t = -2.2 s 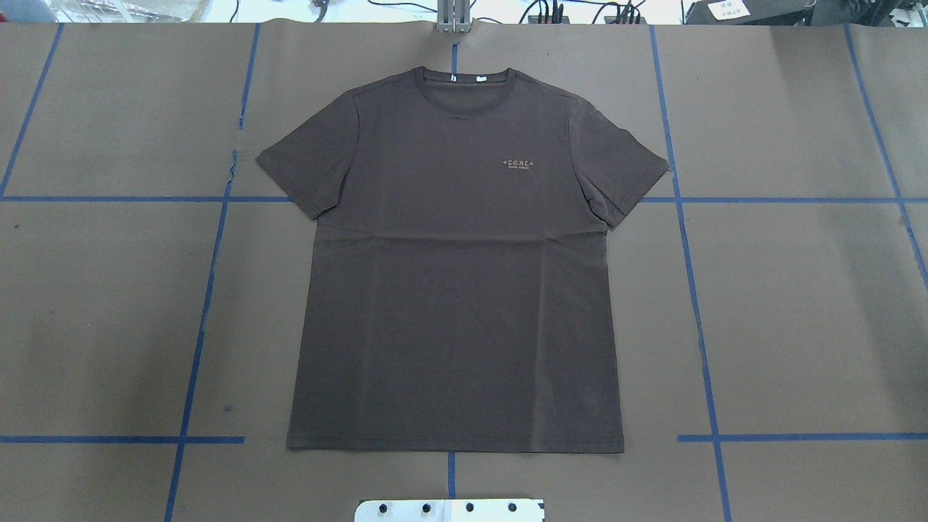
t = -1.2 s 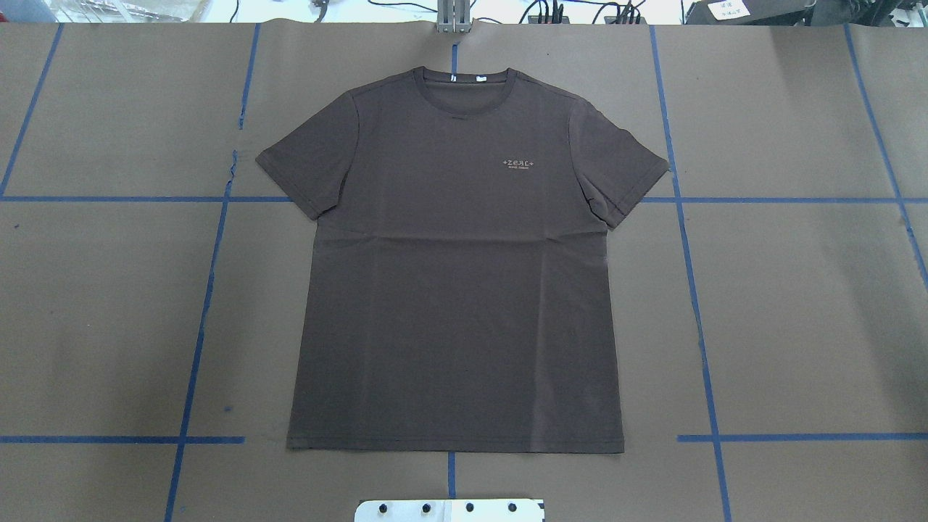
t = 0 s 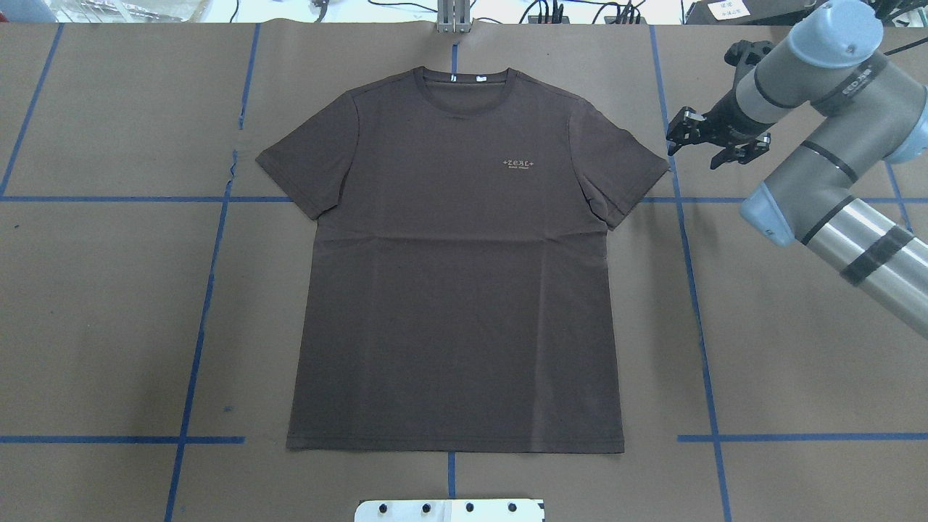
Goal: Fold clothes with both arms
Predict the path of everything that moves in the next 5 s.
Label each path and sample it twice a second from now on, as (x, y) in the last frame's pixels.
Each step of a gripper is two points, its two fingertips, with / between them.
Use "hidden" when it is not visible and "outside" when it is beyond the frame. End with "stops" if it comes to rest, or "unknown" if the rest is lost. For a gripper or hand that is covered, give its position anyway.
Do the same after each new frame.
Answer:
robot's left gripper: outside outside outside outside outside outside outside outside (124, 148)/(177, 145) (218, 139)/(263, 136) (242, 147)/(282, 146)
robot's right gripper: (671, 152)/(711, 164) (645, 153)/(679, 164) (645, 156)/(675, 166) (645, 161)/(671, 169) (646, 163)/(662, 168) (638, 156)/(639, 156) (577, 146)/(578, 146) (532, 129)/(545, 134) (539, 127)/(583, 146) (587, 147)/(635, 169) (594, 150)/(642, 172)

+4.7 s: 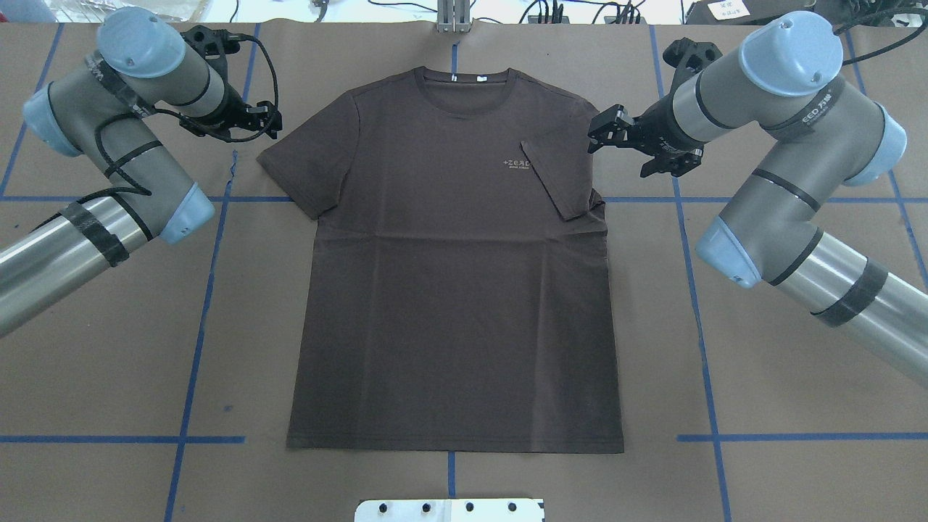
robot's left gripper: (229, 138)/(274, 135) (245, 151)/(282, 149) (250, 156)/(280, 155) (252, 163)/(280, 162) (275, 158)/(280, 158) (325, 144)/(325, 144) (371, 149)/(372, 149) (383, 137)/(388, 136) (366, 179)/(404, 171) (347, 215)/(387, 206) (345, 215)/(387, 204)
robot's right gripper: (591, 150)/(639, 171) (594, 150)/(642, 172) (594, 151)/(642, 172) (594, 151)/(642, 172) (593, 150)/(641, 172) (591, 149)/(640, 171) (593, 149)/(641, 171) (588, 153)/(636, 176) (558, 249)/(606, 275) (568, 370)/(618, 398) (585, 416)/(633, 449)

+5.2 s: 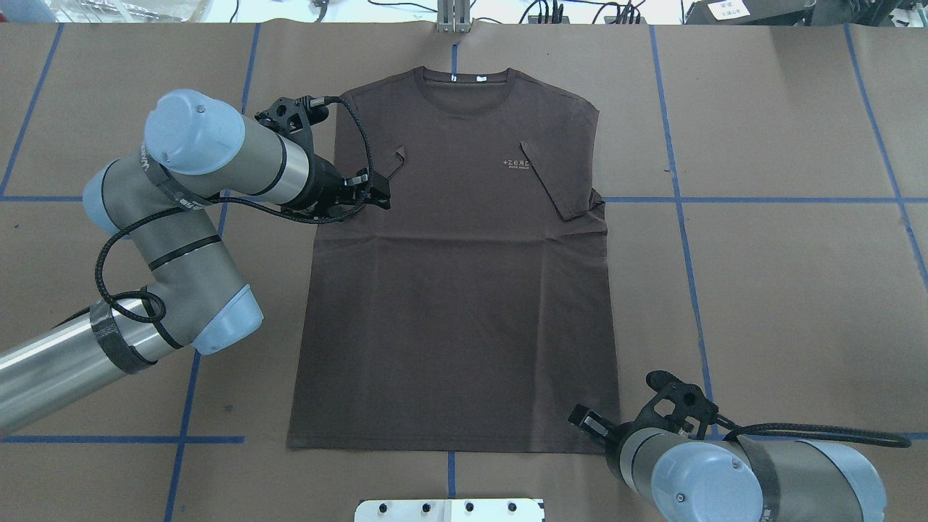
robot's left gripper: (345, 215)/(387, 204) (344, 213)/(387, 201) (342, 213)/(384, 201) (343, 216)/(386, 204) (332, 284)/(374, 269) (332, 331)/(374, 313) (332, 333)/(374, 315) (332, 333)/(374, 315) (330, 335)/(373, 317) (292, 385)/(336, 367) (275, 429)/(319, 410)
robot's right gripper: (585, 422)/(632, 455) (602, 429)/(623, 444) (618, 438)/(618, 438) (618, 439)/(618, 439) (623, 443)/(623, 443) (618, 441)/(637, 454) (608, 438)/(644, 462) (605, 441)/(635, 461) (619, 449)/(620, 449) (611, 447)/(612, 447) (611, 444)/(611, 445)

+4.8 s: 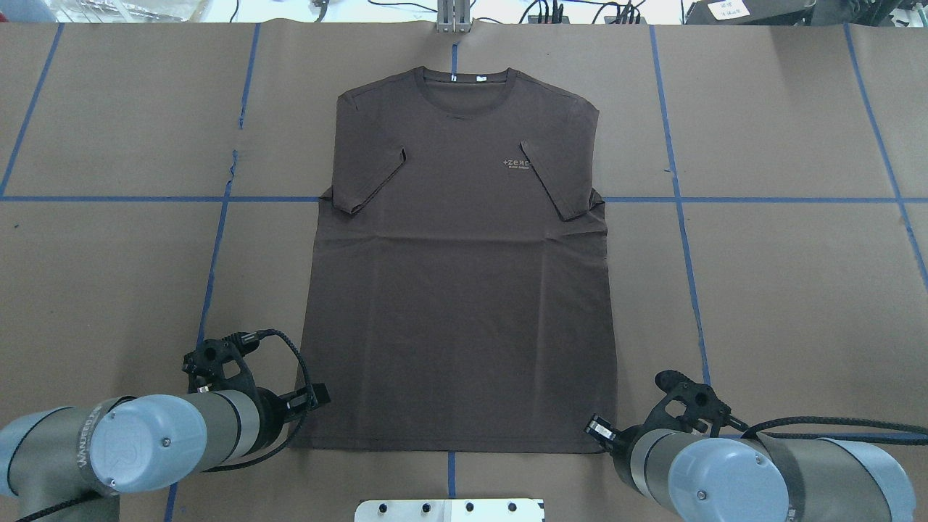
dark brown T-shirt: (458, 265) (458, 265) (458, 265) (458, 265) (458, 265) (458, 265) (458, 265) (458, 270) (458, 291) (459, 272) (458, 237)
robot's left gripper: (277, 416)/(322, 397) (277, 435)/(317, 418) (286, 434)/(310, 422) (293, 431)/(304, 426) (286, 434)/(299, 428) (277, 443)/(308, 429) (291, 439)/(300, 435) (299, 439)/(300, 439) (284, 484)/(284, 483) (293, 415)/(293, 414) (305, 230)/(306, 230)
robot's right gripper: (611, 445)/(611, 445) (611, 444)/(611, 445) (611, 441)/(612, 441) (611, 437)/(612, 438) (612, 437)/(613, 438) (614, 437)/(614, 437) (616, 436)/(617, 436) (617, 437)/(618, 437) (642, 478)/(643, 478) (652, 393)/(653, 394) (614, 252)/(615, 253)

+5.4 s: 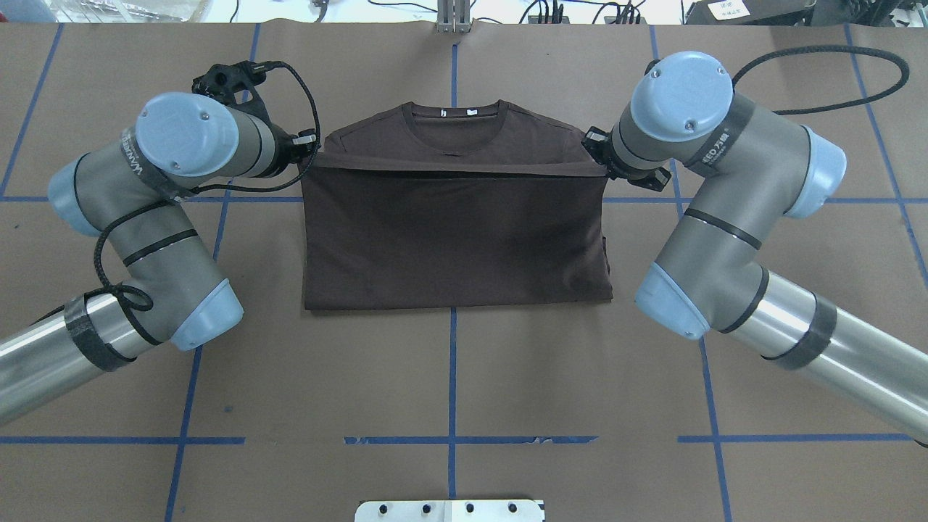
dark brown T-shirt: (457, 212) (453, 204) (450, 196) (450, 194) (450, 194) (450, 194) (450, 194) (448, 196) (461, 229) (499, 311) (508, 336)
robot's left gripper: (297, 156)/(298, 156) (307, 127)/(308, 127) (304, 119)/(312, 116) (299, 109)/(317, 103) (287, 114)/(306, 107) (285, 114)/(304, 107) (278, 115)/(297, 109) (278, 115)/(297, 109) (282, 112)/(301, 105) (284, 108)/(303, 101) (298, 139)/(318, 131)
robot's right gripper: (612, 173)/(612, 174) (593, 137)/(594, 138) (586, 121)/(589, 123) (578, 161)/(597, 175) (569, 249)/(595, 274) (575, 263)/(601, 287) (581, 258)/(603, 279) (587, 267)/(588, 268) (581, 298)/(582, 299) (616, 470)/(618, 471) (606, 521)/outside

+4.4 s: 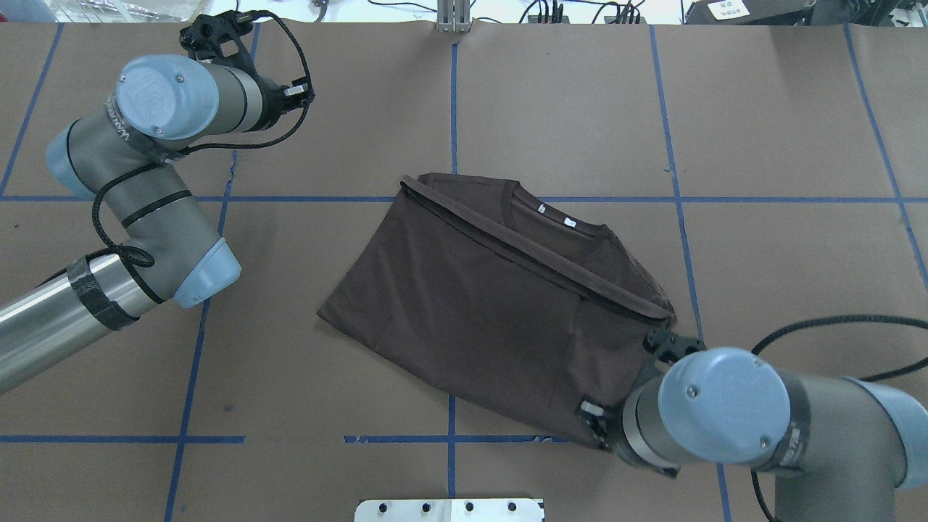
dark brown T-shirt: (497, 306) (506, 331) (515, 356) (519, 368) (519, 368) (519, 368) (519, 368) (519, 368) (520, 368) (512, 352) (490, 308)
robot's left gripper: (284, 108)/(304, 101) (290, 121)/(309, 115) (327, 227)/(349, 217) (336, 300)/(359, 290) (340, 340)/(365, 329) (334, 346)/(361, 335) (333, 351)/(359, 340) (337, 358)/(361, 348) (346, 359)/(358, 354) (344, 331)/(345, 330) (353, 192)/(354, 192)
robot's right gripper: (605, 433)/(606, 433) outside (554, 452)/(613, 485) (546, 386)/(606, 422) (549, 365)/(608, 400) (548, 364)/(608, 399) (548, 365)/(607, 400) (548, 366)/(607, 400) (547, 366)/(606, 400) (545, 363)/(604, 397) (544, 348)/(602, 384)

